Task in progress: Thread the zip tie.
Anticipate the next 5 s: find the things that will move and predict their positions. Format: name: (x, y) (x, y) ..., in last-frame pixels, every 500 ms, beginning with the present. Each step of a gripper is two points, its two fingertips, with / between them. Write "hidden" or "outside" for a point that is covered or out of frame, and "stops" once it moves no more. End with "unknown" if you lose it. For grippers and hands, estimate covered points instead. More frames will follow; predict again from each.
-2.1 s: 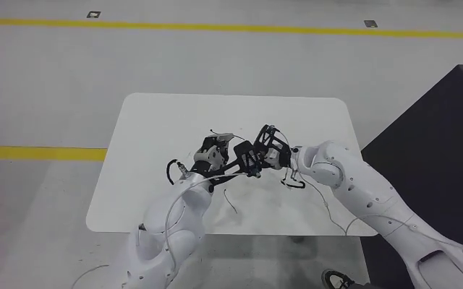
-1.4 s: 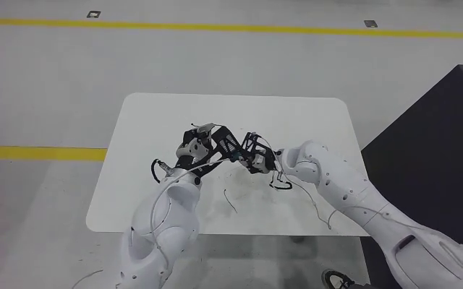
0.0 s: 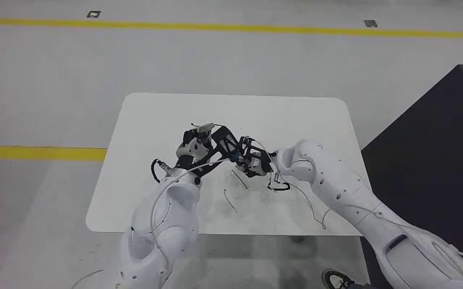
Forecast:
black zip tie: (240, 180) (240, 180) (240, 180) (240, 180) (240, 180) (240, 179) (239, 177) (238, 175) (238, 173) (239, 172) (241, 167)
robot's right gripper: (236, 169)/(237, 165) (234, 175)/(244, 148) (242, 186)/(251, 156) (239, 183)/(249, 169) (234, 181)/(244, 169) (232, 183)/(242, 172) (231, 184)/(240, 174) (231, 179)/(239, 170) (232, 177)/(237, 171) (233, 175)/(236, 172) (234, 167)/(234, 167)

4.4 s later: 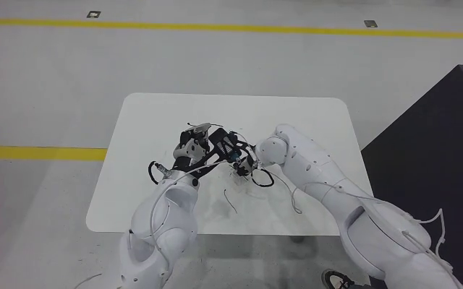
black zip tie: (238, 173) (241, 168) (243, 162) (250, 184) (255, 211) stops
robot's right gripper: (234, 175)/(237, 172) (234, 169)/(234, 169) (233, 165)/(233, 164) (240, 154)/(240, 153) (247, 147)/(247, 146) (247, 176)/(262, 156) (250, 196)/(270, 178) (246, 214)/(276, 189) (252, 221)/(267, 207) (252, 220)/(265, 209) (251, 218)/(261, 209)

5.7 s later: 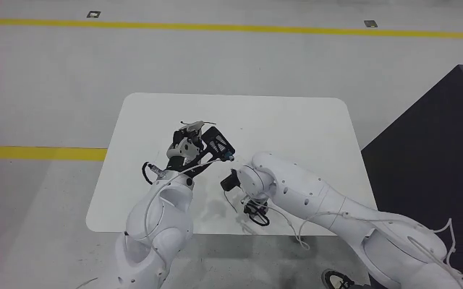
black zip tie: (254, 212) (253, 211) (253, 209) (256, 204) (264, 209) (271, 215) (286, 204) (293, 209) (294, 217) (292, 207) (280, 191)
robot's right gripper: (251, 218)/(259, 210) (253, 215)/(257, 211) (255, 213)/(255, 213) (254, 203)/(254, 203) (270, 210)/(270, 210) (270, 215)/(270, 214) (280, 194)/(280, 193) (291, 216)/(291, 215) (291, 214)/(291, 213) (315, 193)/(314, 193) (279, 189)/(279, 189)

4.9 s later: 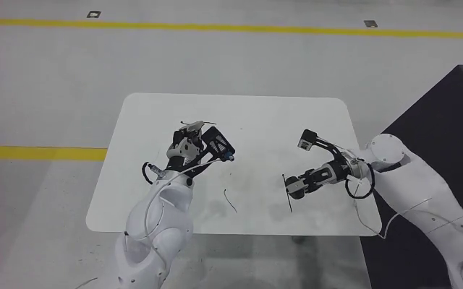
black zip tie: (198, 123) (206, 124) (216, 125) (231, 129) (243, 140) (251, 156) (258, 169) (266, 172) (268, 171) (267, 170) (265, 165)
black zip tie: (287, 193) (280, 189) (279, 187) (276, 194) (275, 198) (276, 203) (276, 204) (276, 204) (276, 204) (276, 204) (248, 207)
robot's left gripper: (198, 122)/(198, 122) (199, 120)/(200, 120) (217, 123)/(217, 124) (237, 130)/(237, 130) (241, 131)/(241, 131) (251, 159)/(251, 159) (259, 163)/(259, 163) (269, 177)/(269, 177) (272, 171)/(272, 170) (270, 171)/(270, 170) (268, 168)/(268, 168)
robot's right gripper: (286, 191)/(286, 191) (278, 185)/(278, 185) (278, 185)/(278, 185) (272, 195)/(272, 195) (272, 197)/(272, 197) (274, 201)/(274, 201) stops

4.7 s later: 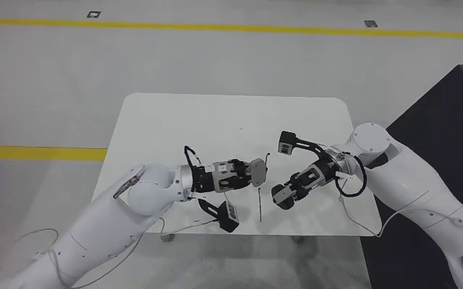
black zip tie: (265, 168) (265, 163) (236, 139) (229, 133) (208, 119) (199, 111) (193, 107) (190, 104) (188, 101) (172, 91) (153, 80)
black zip tie: (260, 204) (241, 209) stops
robot's left gripper: (268, 169)/(268, 169) (268, 164)/(267, 164) (239, 140)/(239, 140) (228, 126)/(228, 126) (213, 122)/(213, 122) (209, 118)/(209, 117) (197, 107)/(197, 107) (195, 106)/(195, 105) (194, 105)/(194, 104) (154, 79)/(154, 79) (154, 79)/(154, 79)
robot's right gripper: (273, 202)/(273, 202) (273, 202)/(273, 202) (278, 192)/(277, 205) (267, 202)/(279, 197) (289, 194)/(313, 163) (277, 169)/(284, 123) (275, 175)/(268, 128) (251, 214)/(231, 171) (248, 215)/(228, 171) (255, 221)/(233, 181) (254, 222)/(232, 181)

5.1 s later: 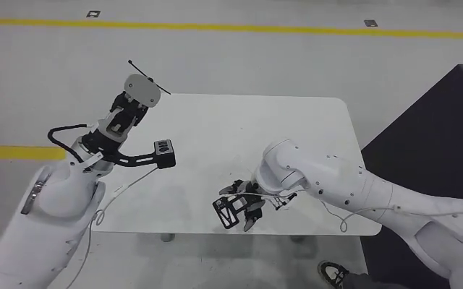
black zip tie: (241, 209) hidden hidden (241, 209) (241, 209) (241, 209) (241, 209) (239, 207) (238, 206) (241, 205) (249, 203)
robot's right gripper: (248, 232)/(225, 189) (248, 238)/(225, 197) (250, 238)/(228, 197) (262, 237)/(238, 198) (255, 219)/(245, 201) (249, 216)/(240, 198) (245, 219)/(237, 203) (242, 213)/(239, 207) (237, 211)/(237, 211) (237, 211)/(236, 211) (259, 194)/(259, 194)

